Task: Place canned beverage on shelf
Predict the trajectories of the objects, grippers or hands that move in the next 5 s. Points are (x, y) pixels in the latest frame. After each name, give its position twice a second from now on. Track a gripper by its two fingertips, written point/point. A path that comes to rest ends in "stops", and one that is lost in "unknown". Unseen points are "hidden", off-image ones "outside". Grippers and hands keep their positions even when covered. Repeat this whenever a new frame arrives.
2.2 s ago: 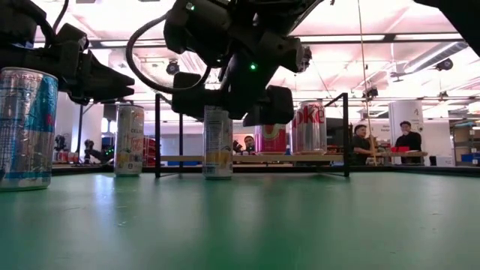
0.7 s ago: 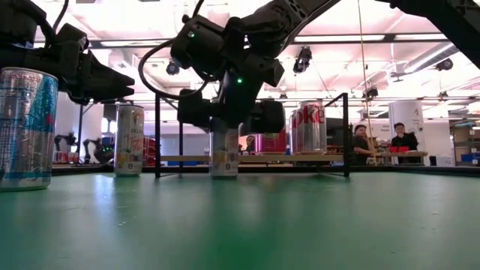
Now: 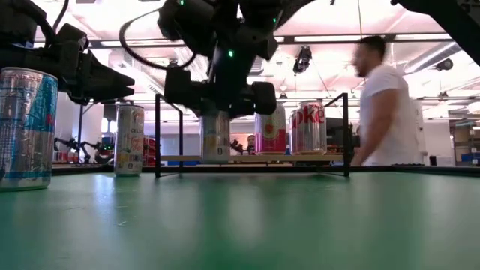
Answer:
slim white Celsius can: (215, 128) (214, 112) (214, 112) (215, 120) stops
robot's right gripper: (201, 115)/(226, 119) (200, 93)/(224, 96) (203, 111)/(226, 114) (203, 118)/(227, 120) (199, 117)/(230, 119) (200, 107)/(232, 109) (204, 95)/(236, 98) (213, 77)/(243, 83) (220, 72)/(249, 83) (213, 67)/(232, 76) (218, 75)/(233, 82)

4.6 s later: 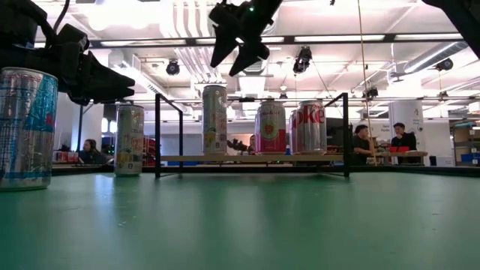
slim white Celsius can: (215, 120) (215, 120) (215, 120) (215, 120) (215, 120) (215, 120) (215, 120) (215, 120) (214, 120) (216, 119) (224, 118)
robot's right gripper: (214, 67)/(231, 76) (215, 78)/(229, 84) (216, 65)/(221, 68) (229, 70)/(237, 77) (219, 60)/(227, 70) (217, 74)/(219, 77) (210, 88)/(213, 89) (212, 89)/(214, 92) (212, 92)/(215, 95) (214, 95)/(221, 98) (223, 93)/(232, 97)

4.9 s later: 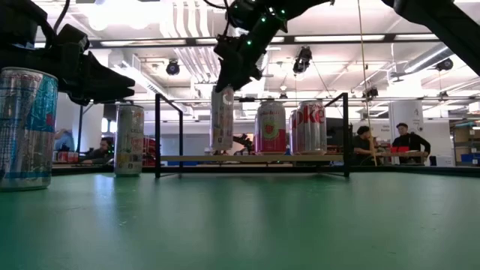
slim white Celsius can: (222, 118) (233, 122) (237, 123) stops
robot's right gripper: (220, 92)/(228, 94) (230, 97)/(243, 100) (233, 99)/(245, 101) (231, 102)/(244, 103) (231, 102)/(243, 103) (231, 103)/(243, 104) (228, 102)/(243, 104) (225, 94)/(243, 97) (224, 67)/(242, 73) (186, 33)/(205, 52) outside/(164, 33)

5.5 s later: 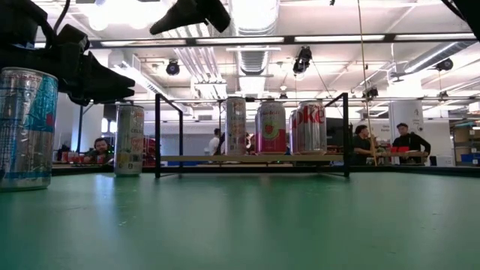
robot's left gripper: (134, 93)/(135, 84) (134, 93)/(135, 85) (134, 93)/(135, 85) (134, 93)/(135, 85) (134, 93)/(135, 85) (134, 93)/(135, 85) (134, 93)/(135, 85) (134, 93)/(135, 84) (135, 89)/(137, 75) (136, 72)/(143, 54) (108, 72)/(139, 62)
robot's right gripper: (118, 2)/(153, 35) (156, 17)/(168, 39) (278, 24)/(278, 41) (346, 41)/(342, 55) (363, 67)/(357, 77) (361, 69)/(356, 78) stops

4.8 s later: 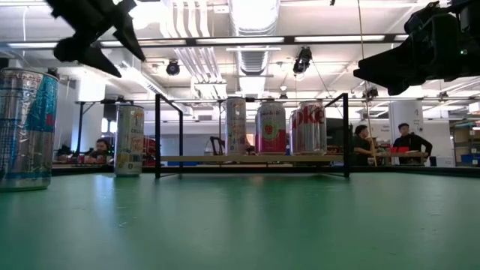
slim white Celsius can: (129, 140) (129, 140) (129, 140) (129, 140) (129, 137) (128, 134) (128, 129) (132, 101) (153, 91) (187, 94) (217, 106)
robot's left gripper: (123, 76)/(145, 61) (105, 64)/(139, 61) (113, 89)/(144, 89) (119, 103)/(148, 108) (116, 115)/(145, 121) (116, 121)/(142, 124) (117, 107)/(140, 109) (121, 79)/(144, 77) (122, 68)/(148, 66) (182, 74)/(203, 69) (208, 89)/(225, 84)

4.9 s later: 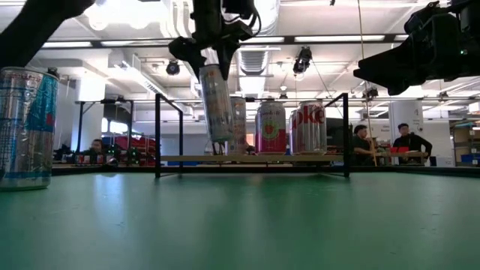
slim white Celsius can: (217, 103) (217, 114) (219, 113) (224, 115) (230, 117) (235, 120) stops
robot's left gripper: (205, 85)/(224, 80) (208, 97)/(222, 93) (212, 95)/(224, 91) (215, 99)/(228, 95) (223, 107)/(236, 105) (227, 102)/(242, 98) (226, 101)/(246, 96) (214, 88)/(237, 81) (198, 60)/(230, 48) (97, 60)/(143, 61) (30, 75)/(89, 78)

